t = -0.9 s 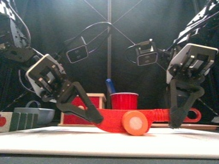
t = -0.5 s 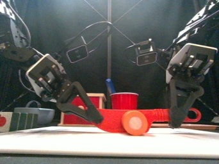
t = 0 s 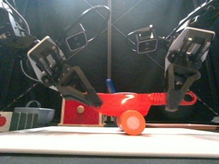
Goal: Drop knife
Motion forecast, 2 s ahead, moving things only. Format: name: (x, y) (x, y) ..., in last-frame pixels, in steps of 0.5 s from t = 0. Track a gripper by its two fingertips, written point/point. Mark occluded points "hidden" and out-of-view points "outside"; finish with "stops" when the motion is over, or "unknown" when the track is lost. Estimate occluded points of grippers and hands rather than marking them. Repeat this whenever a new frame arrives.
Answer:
red toy knife: (134, 102) (137, 88) (139, 73) (156, 74) (184, 85)
robot's left gripper: (100, 85)/(98, 81) (103, 75)/(99, 66) (106, 60)/(102, 45) (95, 52)/(90, 36) (94, 53)/(89, 38)
robot's right gripper: (159, 96)/(159, 97) (157, 82)/(157, 83) (161, 77)/(161, 78) (184, 70)/(184, 72) outside

